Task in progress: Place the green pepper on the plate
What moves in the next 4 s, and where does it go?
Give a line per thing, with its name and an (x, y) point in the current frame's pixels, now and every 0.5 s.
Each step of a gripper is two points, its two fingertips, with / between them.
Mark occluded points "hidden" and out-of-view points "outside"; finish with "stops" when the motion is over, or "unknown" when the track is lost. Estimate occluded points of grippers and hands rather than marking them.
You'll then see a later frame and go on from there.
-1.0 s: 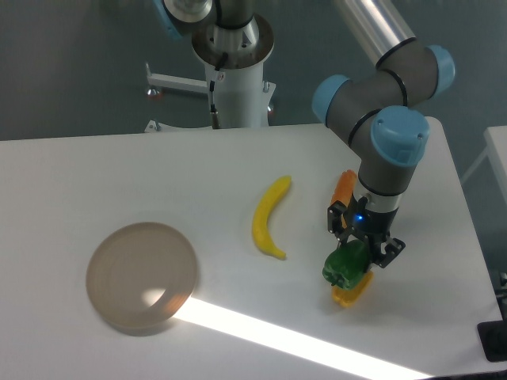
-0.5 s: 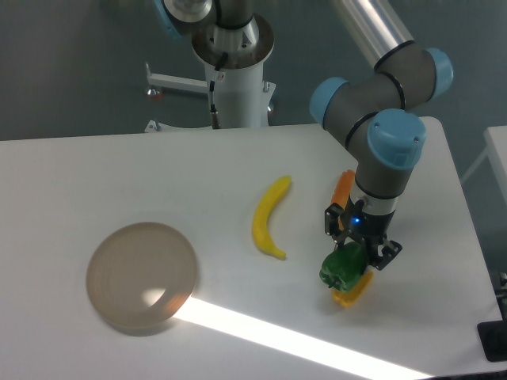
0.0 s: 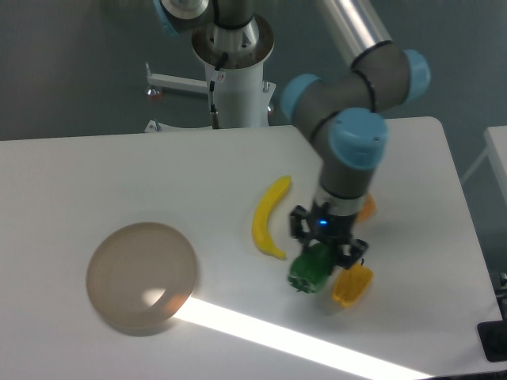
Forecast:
green pepper: (311, 268) (223, 263) (139, 254) (128, 254) (133, 263) (135, 265) (135, 265) (139, 265) (142, 263)
gripper: (328, 269)/(312, 260) (233, 262)/(216, 256) (155, 251)/(138, 244) (142, 254)/(129, 243) (148, 265)/(136, 255) (149, 267)/(137, 257) (149, 268)/(136, 256) (156, 270)/(129, 247) (184, 265)/(149, 241)

